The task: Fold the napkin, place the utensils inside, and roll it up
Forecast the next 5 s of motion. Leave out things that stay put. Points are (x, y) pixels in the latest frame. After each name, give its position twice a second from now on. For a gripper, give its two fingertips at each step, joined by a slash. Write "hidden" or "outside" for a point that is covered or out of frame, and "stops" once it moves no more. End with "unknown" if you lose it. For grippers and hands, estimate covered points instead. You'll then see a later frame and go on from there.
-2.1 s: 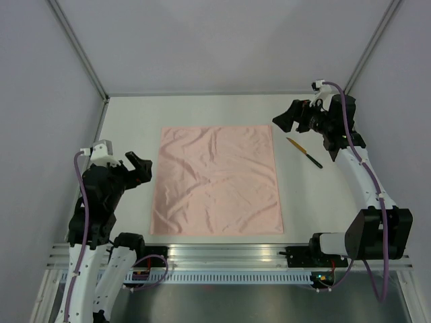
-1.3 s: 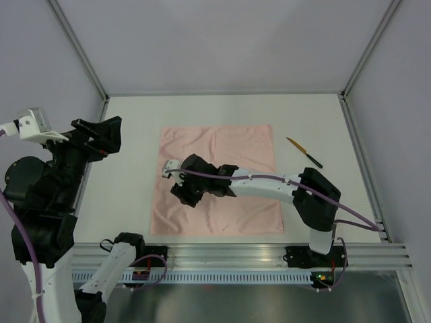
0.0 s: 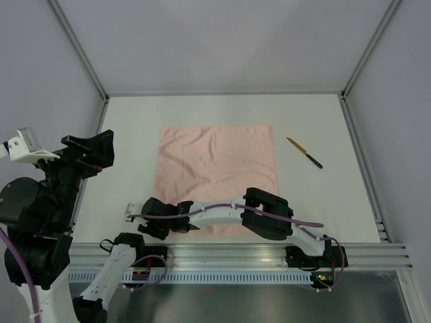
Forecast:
pink cloth napkin: (217, 180) (217, 180) (217, 180) (218, 179) (221, 176) (226, 171) (232, 166) (236, 164) stops
robot's left gripper: (86, 139)/(110, 129) (87, 140)/(111, 130) (87, 140)/(111, 130) (88, 141)/(112, 130) (93, 141)/(117, 130) (108, 136)/(131, 126) (113, 133)/(136, 124) (118, 131)/(141, 122) (122, 130)/(144, 121) (124, 130)/(146, 122) (126, 131)/(148, 123)
robot's right gripper: (152, 234)/(154, 229) (153, 229)/(153, 229) (153, 227)/(153, 227) (151, 212)/(151, 212) (168, 182)/(168, 182) (205, 157)/(205, 157) (231, 136)/(231, 136) (249, 126)/(249, 126) (260, 124)/(260, 124) (266, 124)/(266, 124) (270, 126)/(270, 126)

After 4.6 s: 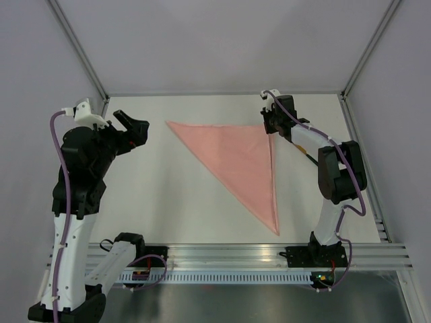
robot's left gripper: (125, 130)/(147, 122) (126, 131)/(148, 123) (128, 132)/(149, 123) (130, 132)/(151, 124) (133, 131)/(155, 123) (134, 125)/(155, 116) (134, 124)/(155, 116) (133, 124)/(155, 116) (137, 130)/(158, 123) (141, 134)/(161, 127) (143, 137)/(163, 130)
robot's right gripper: (267, 124)/(267, 124) (270, 128)/(270, 128) (272, 131)/(272, 131) (269, 134)/(276, 132) (271, 132)/(281, 128) (275, 129)/(287, 125) (277, 128)/(291, 124) (294, 124)/(309, 121) (312, 139)/(326, 137) (310, 151)/(321, 148) (299, 150)/(307, 146)

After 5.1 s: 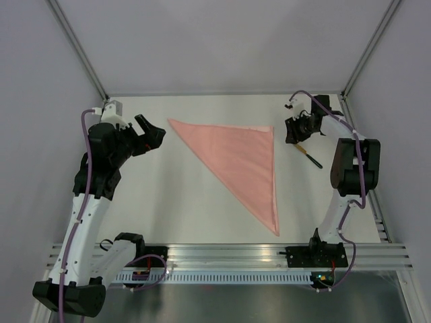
robot's right gripper: (287, 141)/(293, 138) (272, 133)/(276, 131) (269, 131)/(273, 129) (269, 130)/(272, 128) (269, 129)/(273, 127) (267, 129)/(271, 127) (267, 131)/(270, 129) (267, 132)/(270, 130) (268, 131)/(268, 131) (268, 128)/(268, 128) (268, 122)/(268, 122)

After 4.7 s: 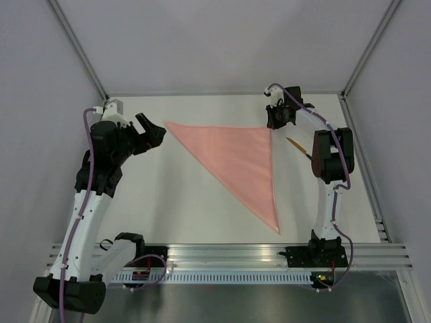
gold knife with dark handle: (304, 153) (304, 153) (304, 153) (304, 153) (304, 153) (304, 153) (307, 151) (292, 145) (252, 140) (218, 160) (217, 163)
robot's right gripper: (268, 126)/(268, 126) (269, 122)/(269, 122) (269, 125)/(276, 122) (304, 156)/(312, 152) (307, 160)/(317, 156) (309, 159)/(317, 155) (313, 158)/(314, 158) (309, 147)/(310, 147) (256, 143)/(257, 142) (223, 165)/(224, 165) (222, 167)/(223, 167)

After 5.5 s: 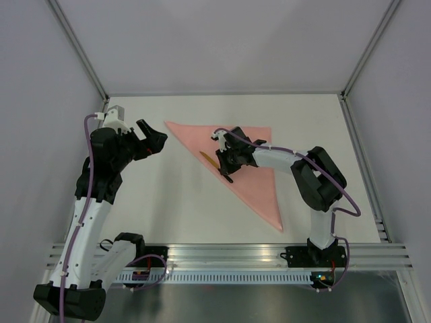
robot's left gripper: (146, 142)/(165, 135) (146, 142)/(165, 135) (146, 142)/(165, 135) (145, 142)/(165, 135) (152, 135)/(171, 130) (221, 158)/(240, 172) (255, 199)/(264, 221) (273, 217)/(276, 237) (277, 220)/(279, 233) (279, 226)/(279, 226) (279, 212)/(279, 212)
robot's right gripper: (222, 172)/(223, 171) (222, 173)/(223, 172) (222, 175)/(222, 174) (220, 176)/(223, 174) (217, 170)/(223, 167) (274, 115)/(282, 116) (283, 116)/(291, 118) stops

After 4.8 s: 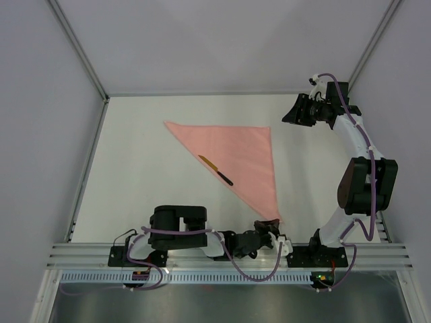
pink cloth napkin: (238, 161) (232, 154) (229, 151) stops
robot's left gripper: (280, 219)/(280, 219) (252, 162)/(252, 162) (214, 154)/(214, 154) (208, 154)/(208, 154) (203, 156)/(203, 156) (203, 155)/(203, 155) (188, 149)/(199, 146) (151, 128)/(160, 121) (164, 130)/(171, 123) (167, 128)/(171, 124) (169, 128)/(169, 128)

